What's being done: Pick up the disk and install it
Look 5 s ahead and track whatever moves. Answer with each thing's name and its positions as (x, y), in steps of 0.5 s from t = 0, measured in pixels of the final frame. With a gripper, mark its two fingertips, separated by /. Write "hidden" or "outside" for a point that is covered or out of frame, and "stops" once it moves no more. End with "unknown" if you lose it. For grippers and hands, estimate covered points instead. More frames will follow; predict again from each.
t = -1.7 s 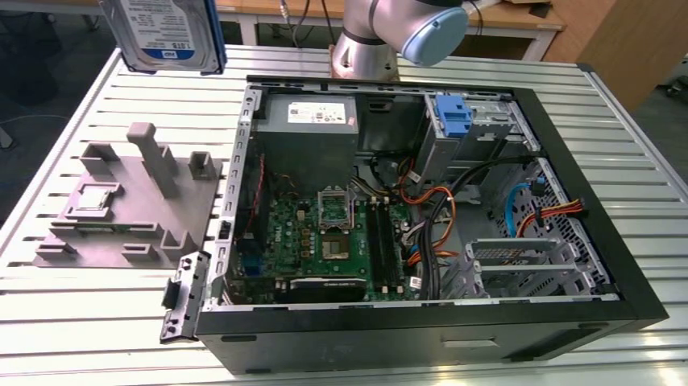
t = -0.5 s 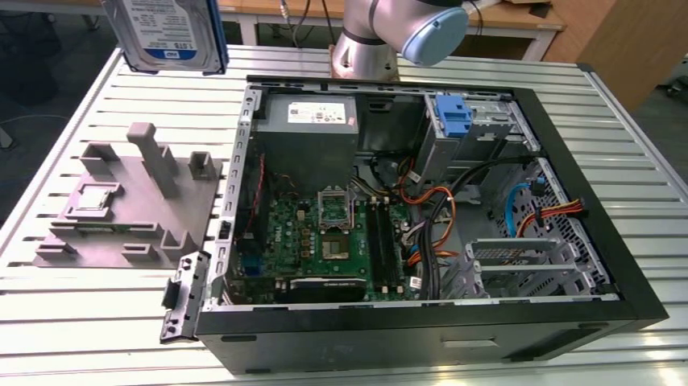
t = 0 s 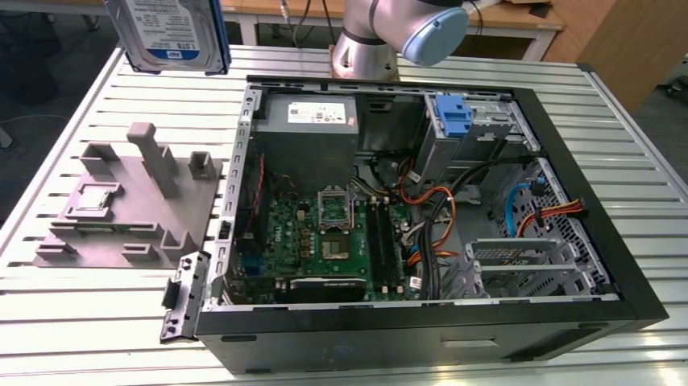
hard disk in blue caddy: (168, 17) (170, 18) (170, 19) (168, 20) (171, 21) (175, 21) (178, 21) (182, 21) (186, 21) (190, 21) (193, 21)

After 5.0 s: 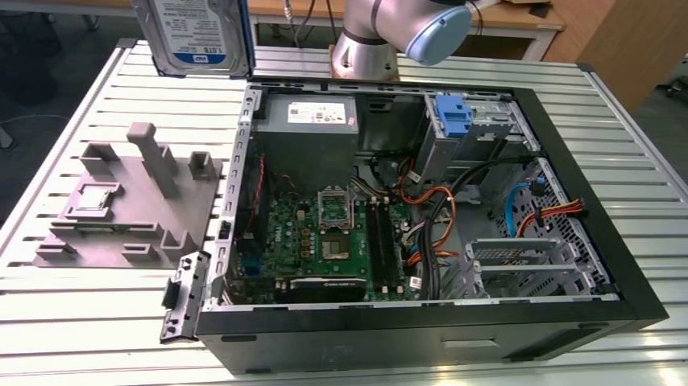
hard disk in blue caddy: (193, 21) (195, 21) (197, 21) (199, 21) (200, 21) (202, 23) (203, 26) (205, 28) stops

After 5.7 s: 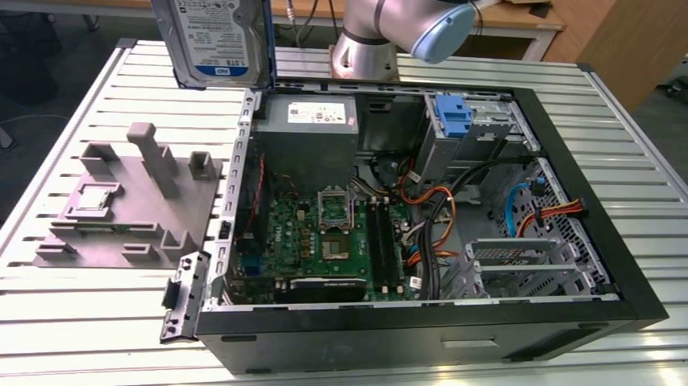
hard disk in blue caddy: (214, 31) (222, 31) (225, 31) (226, 31) (228, 31) (231, 32) (232, 33) (232, 33) (234, 33) stops

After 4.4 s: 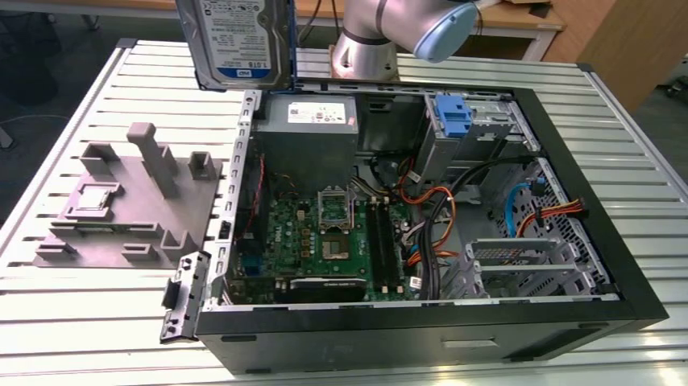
hard disk in blue caddy: (237, 33) (239, 33) (241, 33) (242, 33) (242, 34) (242, 34) (247, 34) (253, 35) (258, 35) stops

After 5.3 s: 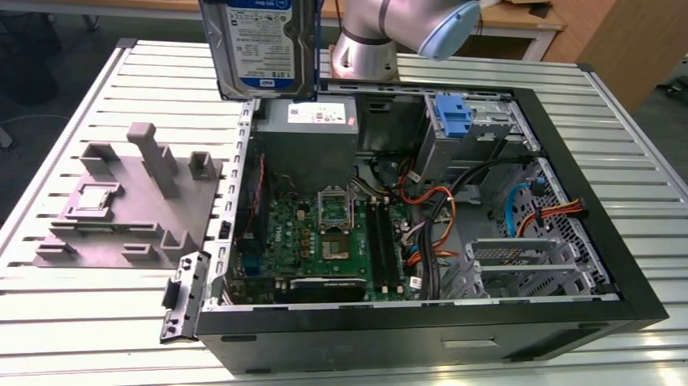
hard disk in blue caddy: (262, 41) (266, 43) (272, 44) (284, 45) (289, 45) (291, 45) (293, 45) (297, 46) (302, 47) (307, 48) (314, 50)
gripper: outside/(221, 2) outside/(222, 5) outside/(229, 6) outside/(246, 7) outside/(250, 8) outside/(251, 8) outside/(254, 8) outside/(258, 8) outside/(263, 9) outside/(264, 12) outside/(273, 14)

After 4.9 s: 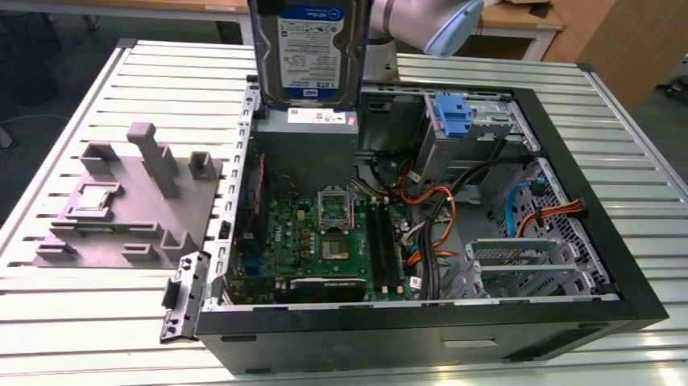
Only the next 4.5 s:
hard disk in blue caddy: (311, 49) (325, 50) (336, 51) (347, 51) (351, 55) (353, 58) (354, 61) (359, 62) (366, 64) (375, 65)
gripper: outside/(271, 13) (287, 0)/(286, 15) (301, 2)/(299, 16) (314, 3)/(313, 17) (318, 6)/(318, 20) (319, 11)/(319, 26) (319, 15)/(319, 30) (322, 17)/(322, 32) (331, 20)/(331, 35) (342, 23)/(343, 38)

